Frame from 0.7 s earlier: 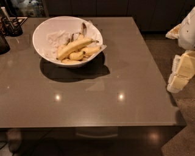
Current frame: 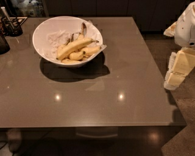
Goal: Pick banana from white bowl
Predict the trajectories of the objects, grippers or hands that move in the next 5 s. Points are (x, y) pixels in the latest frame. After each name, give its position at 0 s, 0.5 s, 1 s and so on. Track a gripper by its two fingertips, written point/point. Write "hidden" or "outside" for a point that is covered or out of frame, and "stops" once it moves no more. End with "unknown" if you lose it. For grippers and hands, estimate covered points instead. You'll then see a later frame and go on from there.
robot gripper: (169, 88)/(165, 34) (153, 76)/(146, 25) (139, 67)/(130, 20) (125, 60)/(116, 16) (112, 53)/(101, 12) (103, 49)/(93, 9) (95, 45)/(84, 7) (85, 44)/(75, 14) (80, 47)/(71, 21) (78, 47)/(72, 28) (76, 47)/(72, 31)

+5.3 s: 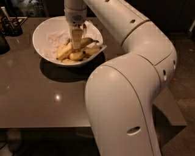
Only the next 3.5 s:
long yellow banana: (75, 48) (75, 47) (75, 47) (74, 45) (73, 44) (73, 41) (73, 40) (77, 44)
robot gripper: (76, 48)/(72, 34) (78, 51)/(74, 37) (79, 51)/(75, 39) (79, 49)/(76, 39) (80, 46)/(77, 37) (80, 42)/(77, 33) (80, 43)/(76, 32) (84, 47)/(79, 35)

